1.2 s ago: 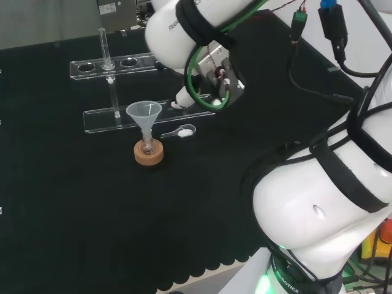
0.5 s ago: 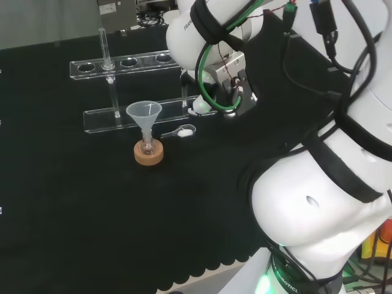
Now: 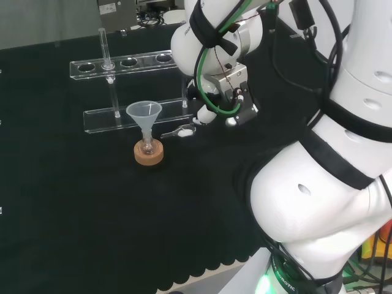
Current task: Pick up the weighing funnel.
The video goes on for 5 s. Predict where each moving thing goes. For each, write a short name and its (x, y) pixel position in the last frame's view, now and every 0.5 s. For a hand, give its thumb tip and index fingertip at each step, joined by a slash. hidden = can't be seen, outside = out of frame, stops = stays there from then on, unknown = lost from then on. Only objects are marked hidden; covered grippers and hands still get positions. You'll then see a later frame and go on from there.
five-fingered robot hand: (195, 121)/(190, 96) (194, 124)/(188, 103) (191, 127)/(185, 107) (189, 132)/(184, 111) (188, 134)/(183, 114) (187, 136)/(182, 117) (187, 138)/(182, 119) (186, 139)/(182, 120) (186, 140)/(181, 121) stops

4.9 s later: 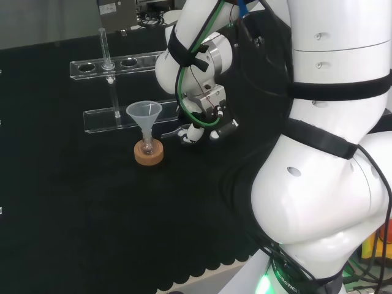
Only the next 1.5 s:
clear glass weighing funnel with white powder: (181, 131) (180, 130) (181, 130) (183, 123)
five-fingered robot hand: (186, 140)/(183, 123) (184, 140)/(183, 124) (184, 138)/(183, 124) (188, 130)/(186, 117)

